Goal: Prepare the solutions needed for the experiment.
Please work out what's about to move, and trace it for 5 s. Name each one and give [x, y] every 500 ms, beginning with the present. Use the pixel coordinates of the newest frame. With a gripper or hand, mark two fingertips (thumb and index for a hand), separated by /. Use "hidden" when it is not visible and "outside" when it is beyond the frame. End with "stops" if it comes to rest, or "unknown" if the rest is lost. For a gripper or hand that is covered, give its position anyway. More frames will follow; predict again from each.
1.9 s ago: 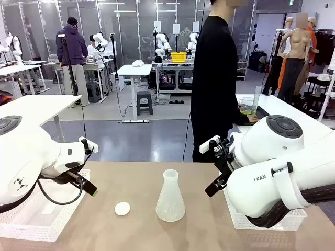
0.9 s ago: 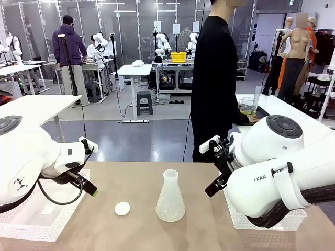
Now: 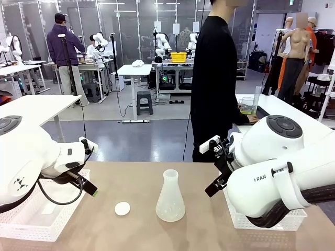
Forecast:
plastic graduated cylinder: [256, 101] [256, 101] [256, 101] [256, 101] [256, 101] hidden hidden [236, 98] [202, 104] [170, 109] [151, 118]
clear plastic beaker with handle: [247, 106] [247, 106] [247, 106] hidden hidden hidden hidden [248, 102] [226, 108] [196, 114] [181, 125]
hand on the left: [256, 116]/[259, 120] [256, 116]/[259, 120] [256, 116]/[259, 120] outside outside outside outside [238, 105]/[240, 109] [204, 110]/[205, 116] [174, 115]/[173, 122] [155, 124]/[153, 132]
hand on the right: [240, 105]/[242, 108] [240, 105]/[242, 108] [240, 105]/[242, 108] outside outside outside [240, 97]/[241, 101] [243, 93]/[245, 97] [225, 97]/[229, 100] [199, 102]/[203, 106] [185, 112]/[190, 118]
robot's left gripper: [94, 195]/[77, 183] [94, 195]/[77, 183] [100, 186]/[82, 177] [101, 175]/[85, 168] [105, 165]/[90, 162] [106, 145]/[100, 154] [104, 145]/[101, 157] [78, 129]/[89, 147] [88, 130]/[96, 150] [94, 136]/[98, 155] [94, 136]/[98, 155]
robot's right gripper: [226, 179]/[208, 193] [226, 179]/[208, 193] [223, 177]/[205, 189] [223, 168]/[205, 178] [221, 164]/[203, 172] [210, 159]/[196, 155] [211, 159]/[196, 154] [211, 157]/[205, 139] [205, 149]/[205, 127] [207, 151]/[208, 128] [207, 151]/[208, 128]

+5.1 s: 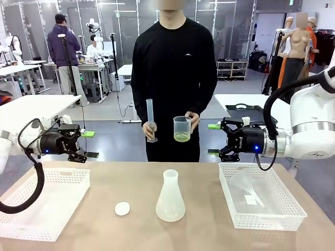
plastic graduated cylinder: [151, 121] [148, 128] [142, 135] [135, 140] [130, 141] [132, 141] [135, 142] [137, 142] stops
clear plastic beaker with handle: [182, 129] [187, 138] [187, 145] [185, 147] [181, 146] [180, 149] [178, 152] stops
hand on the left: [155, 127]/[153, 134] [153, 135]/[150, 142] [147, 143]/[144, 150] [141, 148]/[138, 154] [137, 148]/[133, 155] [139, 149]/[136, 155] [142, 150]/[139, 156] [144, 151]/[141, 157] [146, 151]/[142, 157] stops
hand on the right: [186, 115]/[191, 121] [191, 122]/[196, 128] [190, 127]/[196, 133] [187, 130]/[193, 135] [182, 128]/[188, 133] [182, 132]/[188, 137] [183, 135]/[189, 140] stops
robot's right gripper: [207, 151]/[208, 128] [209, 158]/[206, 137] [226, 154]/[214, 149] [229, 154]/[216, 152] [235, 156]/[225, 160] [238, 148]/[237, 159] [237, 148]/[238, 159] [238, 148]/[241, 160] [242, 156]/[249, 168] [239, 164]/[247, 175] [240, 170]/[250, 179]

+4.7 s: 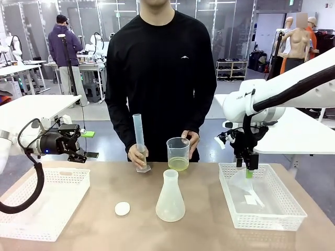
translucent plastic funnel: [245, 185] [245, 185] [245, 185] [245, 185] [246, 183] [243, 169] [242, 152] [241, 146] [240, 142] [236, 137] [218, 131]
robot's right gripper: [239, 167]/[248, 177] [241, 172]/[252, 180] [242, 174]/[251, 180] [243, 177]/[248, 180] [247, 177]/[248, 178] [244, 166]/[245, 167] [242, 147]/[243, 149] [243, 138]/[243, 141] [243, 140]/[243, 143] [242, 139]/[242, 142] [219, 131]/[220, 134]

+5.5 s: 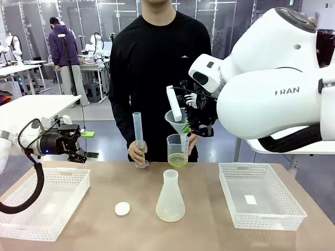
translucent plastic funnel: [179, 126] [176, 129] [173, 131] [170, 134] [170, 140] [170, 146] [170, 152] [171, 159] [171, 164] [170, 165] [169, 167]
robot's right gripper: [184, 127]/[185, 131] [174, 131]/[175, 134] [175, 132]/[176, 136] [175, 136]/[176, 140] [174, 144]/[175, 148] [174, 151]/[175, 155] [176, 157]/[177, 160] [176, 164]/[177, 167] [176, 168]/[177, 171] [174, 168]/[175, 171] [171, 162]/[176, 177]

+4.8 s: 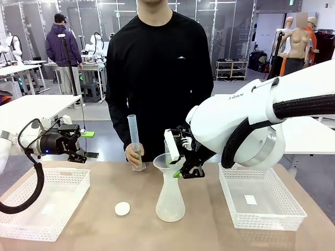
plastic graduated cylinder: [135, 143] [135, 143] [135, 144] [134, 144] [135, 143] [136, 142] [137, 142] [139, 141] [139, 141] [140, 139] [140, 137]
clear plastic beaker with handle: [175, 154] [175, 154] [175, 155] [175, 155] [181, 150] [189, 144] [194, 140] [195, 140] [196, 140] [195, 138] [194, 137]
hand on the left: [142, 151]/[139, 157] [142, 151]/[139, 157] [142, 152]/[138, 158] [141, 151]/[136, 158] [139, 146]/[134, 154] [136, 140]/[131, 151] [135, 136]/[129, 148] [135, 134]/[129, 145] [135, 132]/[128, 144] [135, 130]/[127, 141] [135, 128]/[126, 138]
hand on the right: [180, 136]/[187, 142] [180, 136]/[187, 142] [180, 137]/[187, 143] [180, 137]/[186, 143] [185, 131]/[191, 137] [191, 123]/[197, 129] [191, 119]/[197, 124] [187, 121]/[193, 124] [185, 121]/[192, 124] [181, 121]/[188, 124] [177, 122]/[183, 123]
robot's right gripper: [173, 164]/[175, 174] [173, 162]/[177, 177] [172, 158]/[179, 180] [167, 149]/[175, 171] [197, 132]/[199, 153] [230, 137]/[224, 154] [224, 138]/[219, 154] [242, 146]/[236, 146] [243, 161]/[238, 149] [237, 165]/[235, 149] [235, 164]/[235, 147]

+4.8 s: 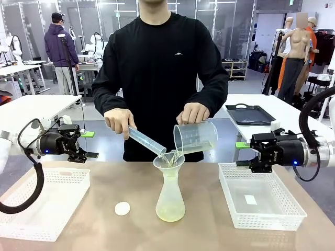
plastic graduated cylinder: [140, 138] [139, 136] [140, 136] [140, 136] [132, 137] [129, 133] [129, 132] [130, 134] [144, 133] [188, 135] [228, 149]
clear plastic beaker with handle: [195, 138] [193, 137] [192, 137] [192, 136] [195, 142] [195, 143] [189, 139] [187, 135] [208, 135] [240, 150] [260, 170]
hand on the left: [135, 129]/[126, 139] [135, 126]/[126, 136] [136, 127]/[126, 136] [136, 128]/[127, 138] [135, 135]/[130, 145] [135, 139]/[131, 144] [135, 138]/[130, 142] [136, 138]/[132, 143] [149, 136]/[149, 143] [189, 136]/[194, 144] [230, 149]/[232, 157]
hand on the right: [179, 121]/[185, 123] [174, 122]/[179, 123] [172, 123]/[176, 124] [178, 118]/[184, 120] [191, 122]/[197, 127] [197, 123]/[202, 130] [192, 120]/[196, 126] [190, 119]/[194, 124] [207, 119]/[212, 122] [239, 134]/[244, 137] [261, 153]/[268, 157]
robot's right gripper: [236, 164]/[236, 147] [235, 165]/[235, 148] [235, 165]/[235, 148] [235, 165]/[235, 148] [235, 165]/[235, 148] [235, 165]/[235, 148] [235, 165]/[235, 148] [235, 165]/[235, 148] [236, 160]/[231, 145] [236, 153]/[220, 140] [234, 155]/[217, 142]

